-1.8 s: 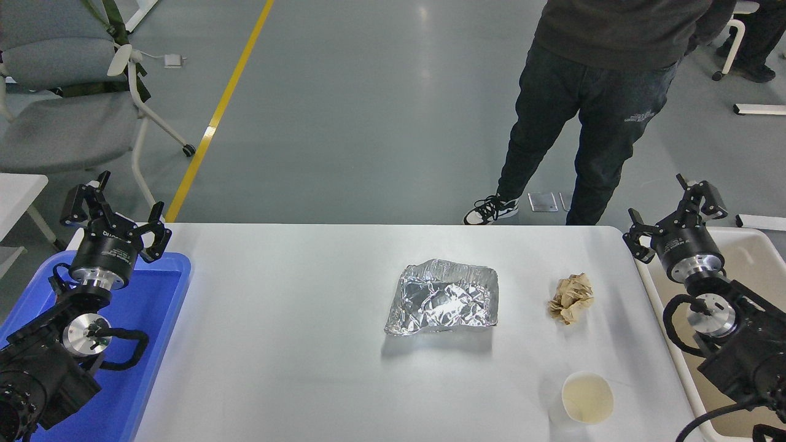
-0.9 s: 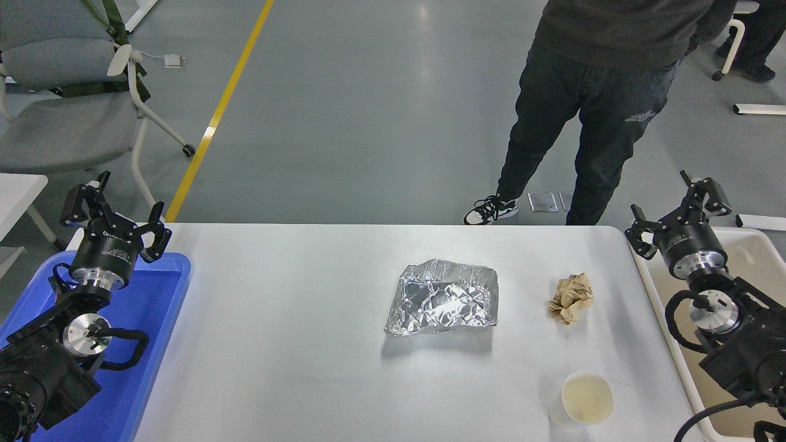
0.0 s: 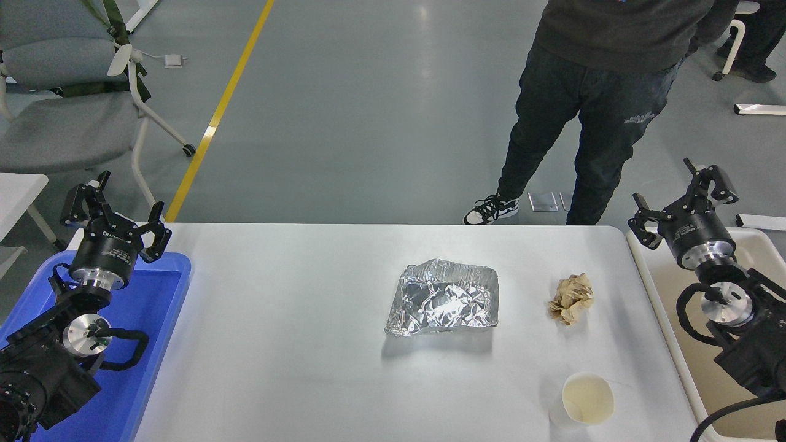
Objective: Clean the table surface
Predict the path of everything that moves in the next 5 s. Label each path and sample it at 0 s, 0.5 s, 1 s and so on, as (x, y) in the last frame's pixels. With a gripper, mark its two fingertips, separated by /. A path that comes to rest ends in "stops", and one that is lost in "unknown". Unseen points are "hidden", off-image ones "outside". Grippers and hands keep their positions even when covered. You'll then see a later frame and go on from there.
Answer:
robot's right gripper: (690, 162)/(642, 193) (668, 135)/(629, 179) (625, 140)/(614, 194) (576, 181)/(600, 214) (526, 290)/(565, 295) (537, 361)/(579, 352) (568, 369)/(612, 361) (575, 385)/(620, 382) (577, 390)/(618, 388) (585, 396)/(600, 395) (596, 396)/(596, 396)

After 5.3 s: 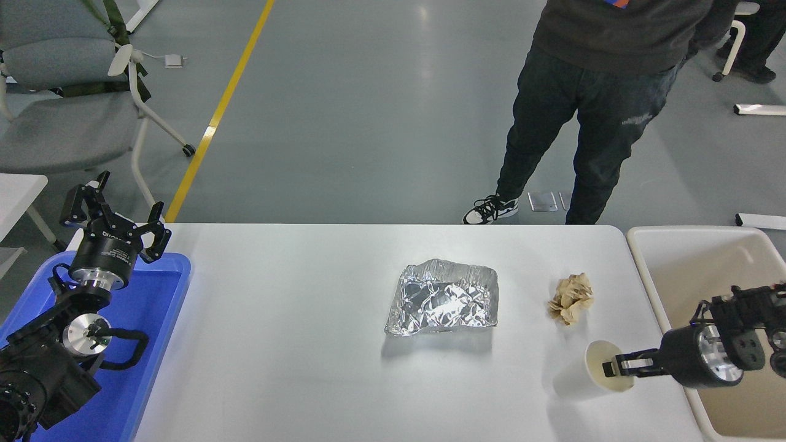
white paper cup: (594, 371) (628, 302) (680, 207) (749, 185) (776, 221) (776, 281) (769, 318) (765, 325) (761, 340) hidden hidden
robot's right gripper: (595, 380)/(595, 380) (631, 310)/(631, 310) (674, 211)/(674, 211) (776, 180)/(776, 180) outside outside outside outside (769, 317)/outside (779, 310)/outside outside

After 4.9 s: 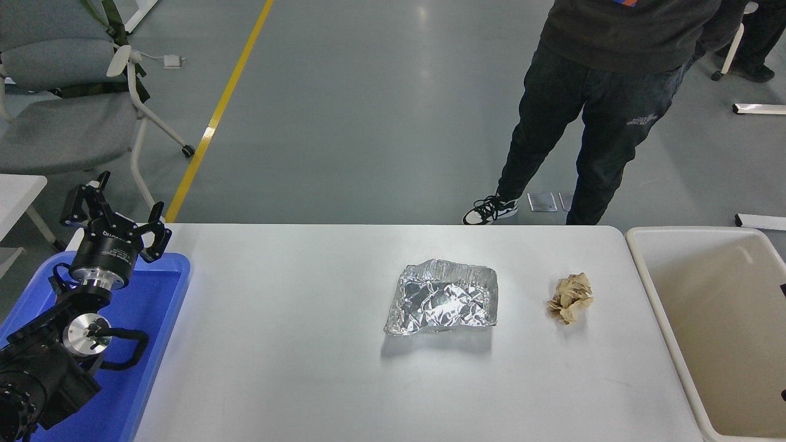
robot's right gripper: outside outside (741, 208)/(717, 253) (700, 201)/(669, 244) (728, 195)/(675, 227) (730, 200)/(679, 234) (666, 178)/(635, 224) (576, 186)/(584, 233) (494, 227)/(528, 257) (472, 255)/(515, 271) (479, 278)/(523, 290)

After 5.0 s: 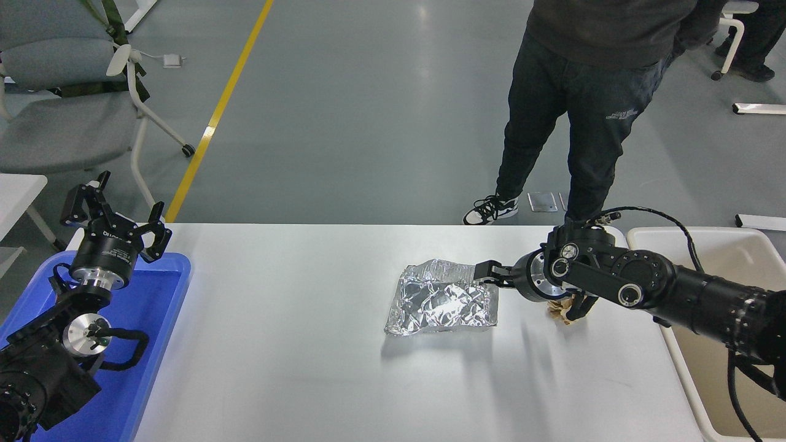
aluminum foil tray: (443, 297) (443, 297) (443, 297) (434, 293) (437, 256) (442, 194) (482, 145) (627, 126) (752, 139) hidden (779, 242)
robot's right gripper: (479, 278)/(523, 290) (461, 292)/(499, 302) (470, 307)/(481, 310) (475, 310)/(475, 310) (479, 287)/(479, 287) (490, 210)/(490, 210) (519, 157)/(519, 157) (668, 159)/(668, 159) outside outside outside

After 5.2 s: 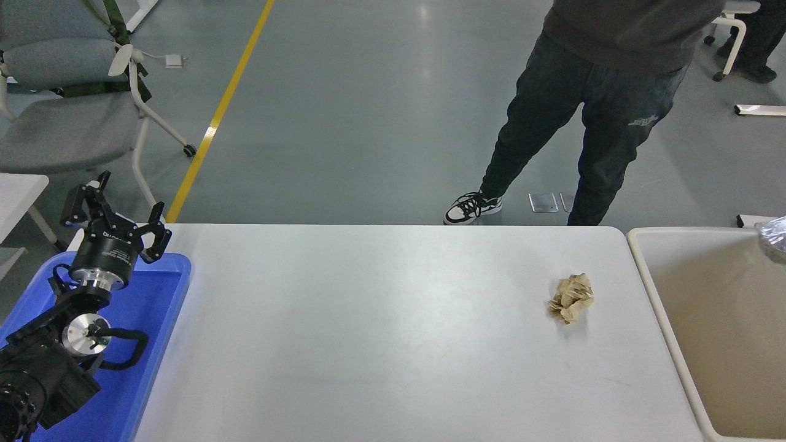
aluminum foil tray: (779, 242) (765, 287) (752, 313) (749, 316) hidden hidden hidden hidden hidden hidden hidden
robot's right gripper: outside outside outside (782, 345)/outside outside outside outside/(777, 349) (762, 223)/(725, 264) (784, 141)/(726, 181) (733, 155)/(675, 187) (711, 170)/(661, 204)

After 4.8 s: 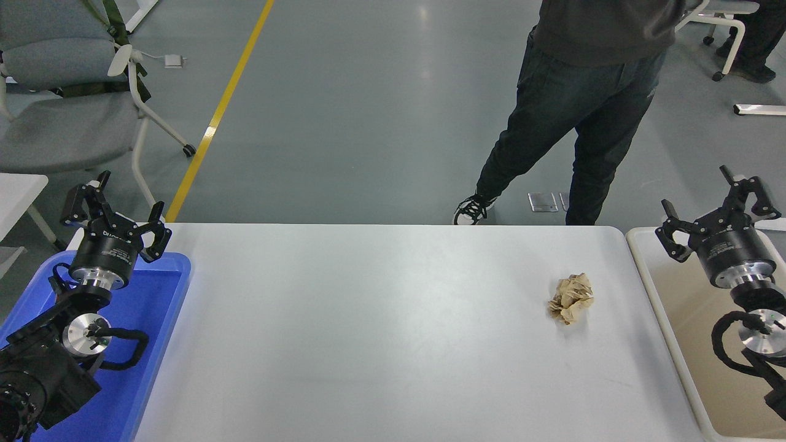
crumpled brown paper: (571, 298) (571, 298) (571, 298) (571, 298) (571, 298) (571, 298) (567, 294) (564, 291) (559, 288) (574, 263) (606, 206)
robot's right gripper: (727, 166)/(671, 196) (695, 156)/(653, 199) (610, 192)/(617, 245) (552, 241)/(596, 267) (551, 273)/(600, 283) (546, 291)/(593, 302) (540, 289)/(585, 302) (551, 299)/(558, 301) (548, 302)/(548, 302) (560, 278)/(560, 278) (595, 219)/(595, 219)

